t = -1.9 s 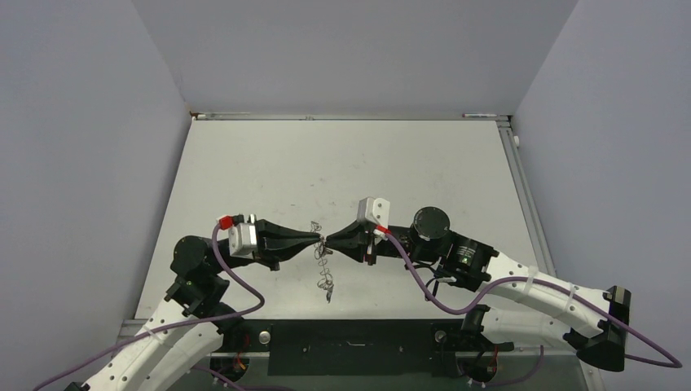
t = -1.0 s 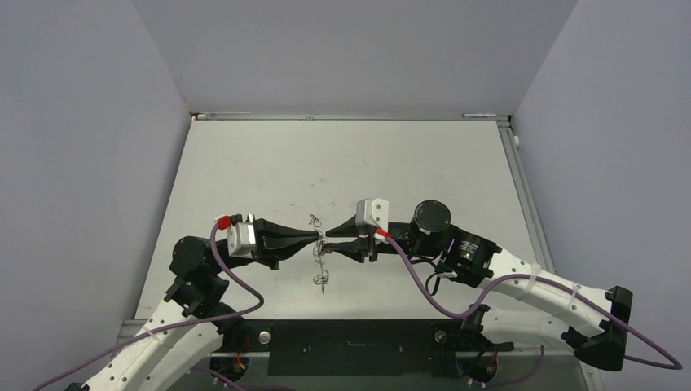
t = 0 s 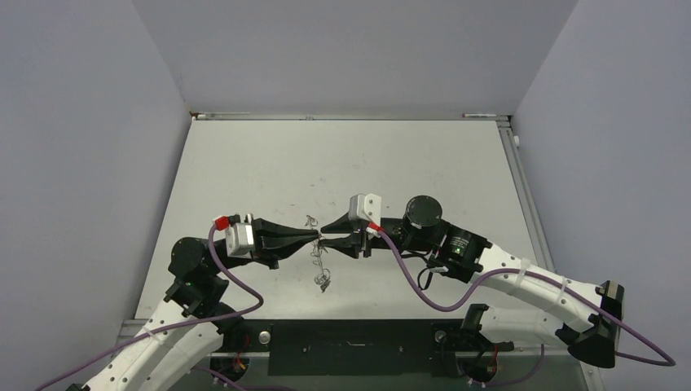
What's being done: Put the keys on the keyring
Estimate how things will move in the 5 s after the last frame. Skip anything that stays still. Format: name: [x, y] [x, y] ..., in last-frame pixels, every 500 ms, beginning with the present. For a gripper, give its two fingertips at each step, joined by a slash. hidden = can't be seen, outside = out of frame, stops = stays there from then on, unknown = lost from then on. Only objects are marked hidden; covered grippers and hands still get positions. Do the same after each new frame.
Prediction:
large metal keyring disc: [318, 251] [317, 250] [313, 254] [322, 259] [330, 264] stops
blue-headed key: [324, 286] [320, 288] [308, 298] [314, 297] [321, 296] [323, 295] [322, 296] [328, 296] stops
robot's left gripper: [317, 231]/[318, 234] [317, 231]/[318, 234] [316, 231]/[317, 235] [315, 226]/[319, 241] [325, 230]/[329, 257] [332, 242]/[334, 258] [337, 250]/[337, 263] [341, 253]/[341, 265] [340, 251]/[340, 263] [343, 249]/[344, 258] [343, 248]/[343, 257]
robot's right gripper: [319, 240]/[321, 229] [319, 239]/[320, 229] [315, 240]/[315, 234] [320, 236]/[320, 231] [336, 245]/[336, 241] [341, 259]/[341, 255] [343, 262]/[343, 258] [344, 263]/[344, 259] [345, 260]/[345, 256] stops

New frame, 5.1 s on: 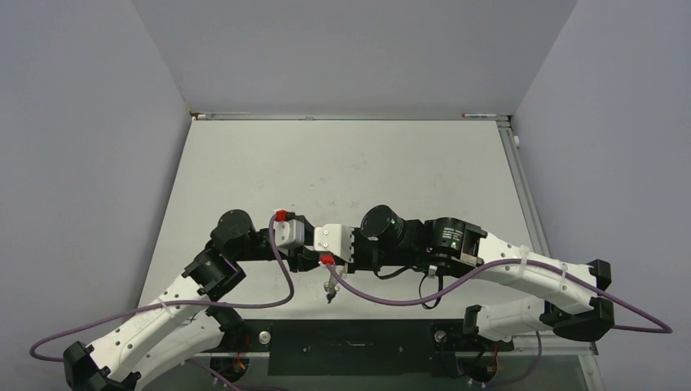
large metal keyring disc: [335, 266] [331, 264] [335, 264] [331, 257] [329, 257] [319, 253] [309, 245] [313, 235] [311, 233] [316, 235] [317, 236]
blue-headed key: [329, 297] [327, 297] [336, 298] [336, 291] [338, 296] [325, 294] [311, 286] [311, 272] [316, 268] [332, 265] [328, 268]
black-headed key: hidden hidden hidden [331, 256] [329, 255] [317, 250] [305, 243] [305, 238] [311, 229] [317, 225] [317, 226]
robot's left gripper: [340, 244]/[341, 256] [338, 245]/[338, 256] [338, 249]/[338, 254] [331, 243]/[331, 246] [326, 239]/[326, 242] [317, 239]/[317, 243] [293, 223]/[294, 226] [297, 219]/[298, 222] [298, 218]/[299, 221] [307, 214]/[308, 217] [311, 214]/[312, 216]
robot's right gripper: [343, 255]/[343, 251] [339, 254]/[340, 250] [339, 254]/[339, 250] [337, 265]/[338, 234] [349, 240]/[357, 213] [335, 223]/[342, 208] [335, 212]/[344, 200] [333, 205]/[338, 194] [317, 212]/[321, 204] stops

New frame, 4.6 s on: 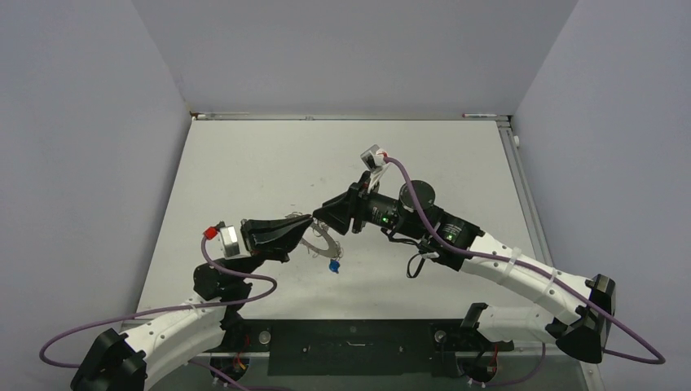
blue-headed key: [334, 266] [326, 269] [326, 270] [323, 274] [325, 274] [331, 274] [335, 272] [333, 264] [332, 260] [327, 272] [321, 279]
robot's right gripper: [314, 212]/[322, 205] [320, 211]/[322, 209] [320, 214]/[327, 207] [320, 217]/[327, 206] [314, 225]/[318, 219] [317, 221]/[319, 219] [315, 220]/[317, 218] [310, 223]/[313, 220] [331, 219]/[338, 203] [324, 214]/[328, 203] [320, 228]/[323, 213]

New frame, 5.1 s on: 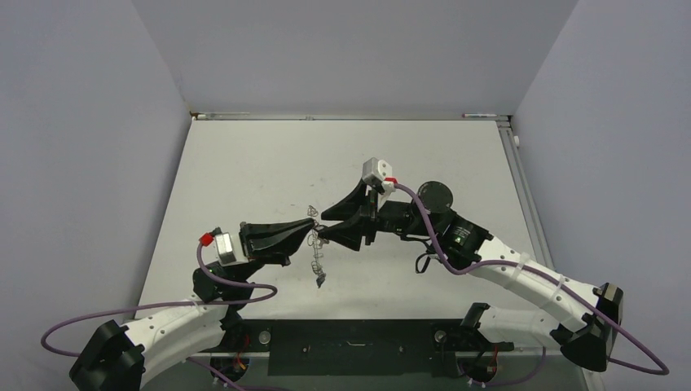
large metal keyring disc: [316, 241] [314, 244] [314, 243] [313, 238] [316, 237] [322, 237] [327, 238] [330, 257] [337, 258] [341, 273] [341, 275]
blue-headed key: [320, 281] [318, 286] [316, 284] [322, 276] [318, 274] [318, 273] [319, 272] [316, 282] [335, 285] [349, 308] [345, 307]
robot's left gripper: [311, 218]/[312, 221] [312, 218]/[313, 221] [312, 218]/[313, 221] [313, 218]/[314, 221] [313, 217]/[314, 220] [305, 212]/[310, 223] [272, 202]/[284, 225] [284, 215]/[299, 234] [312, 244]/[316, 265] [329, 255]/[330, 266] [332, 256]/[332, 266]
robot's right gripper: [319, 231]/[321, 215] [316, 234]/[317, 219] [315, 227]/[316, 215] [315, 227]/[316, 218] [314, 224]/[314, 220] [316, 223]/[316, 219] [327, 214]/[328, 211] [338, 244]/[339, 241] [339, 252]/[339, 248] [337, 266]/[337, 262] [336, 268]/[336, 264]

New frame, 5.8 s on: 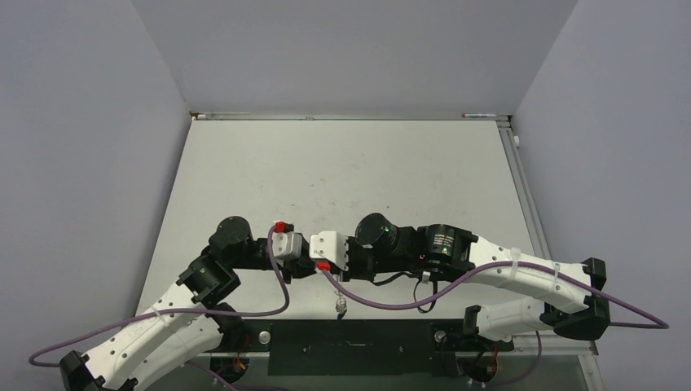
large metal keyring disc: [338, 278] [332, 271] [324, 270] [317, 266] [318, 260] [318, 255] [317, 253] [317, 259] [320, 259] [324, 257] [328, 269]
blue-headed key: [340, 314] [328, 302] [315, 307] [305, 306] [310, 297] [314, 289] [312, 284] [317, 295] [326, 293] [336, 286] [346, 300]
robot's left gripper: [335, 263]/[335, 267] [327, 255]/[328, 258] [320, 249]/[320, 252] [316, 245]/[316, 248] [313, 243]/[314, 246] [313, 243]/[314, 246] [312, 241]/[313, 244] [308, 241]/[309, 244] [300, 237]/[301, 240] [300, 233]/[307, 252] [315, 243]/[318, 260]
robot's right gripper: [336, 268]/[336, 264] [330, 270]/[332, 243] [340, 253]/[349, 225] [321, 246]/[330, 231] [317, 241]/[322, 235] [318, 243]/[323, 237] [318, 244]/[320, 242] [320, 239]/[322, 237] [316, 245]/[318, 243] [319, 244]/[320, 242] [324, 249]/[325, 247]

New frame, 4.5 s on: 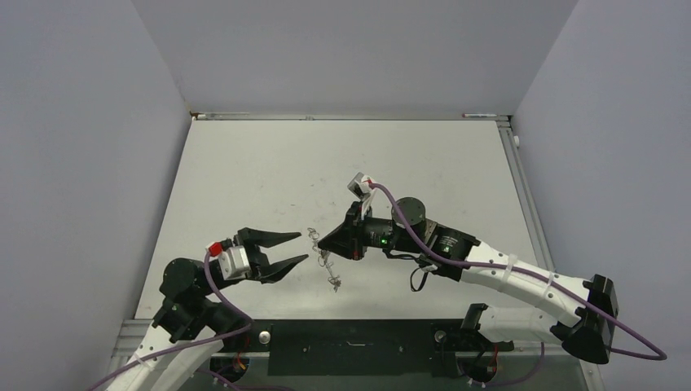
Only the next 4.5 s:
large metal keyring disc: [324, 257] [328, 270] [329, 275] [327, 270] [323, 261] [316, 256] [313, 253] [310, 253] [309, 257] [310, 260]
blue-headed key: [336, 286] [346, 300] [339, 306] [339, 299] [333, 294] [325, 290] [329, 284] [332, 280] [331, 280] [337, 291]
black-headed key: [325, 255] [329, 260] [329, 265] [330, 264] [327, 257] [321, 251] [314, 248] stops
robot's left gripper: [301, 233]/[307, 253] [315, 243]/[318, 260] [321, 247]/[323, 259] [323, 252]/[324, 255] [317, 247]/[318, 250] [307, 238]/[308, 241] [303, 235]/[304, 238] [303, 239]/[304, 242] [305, 243]/[306, 246] [305, 244]/[306, 248]

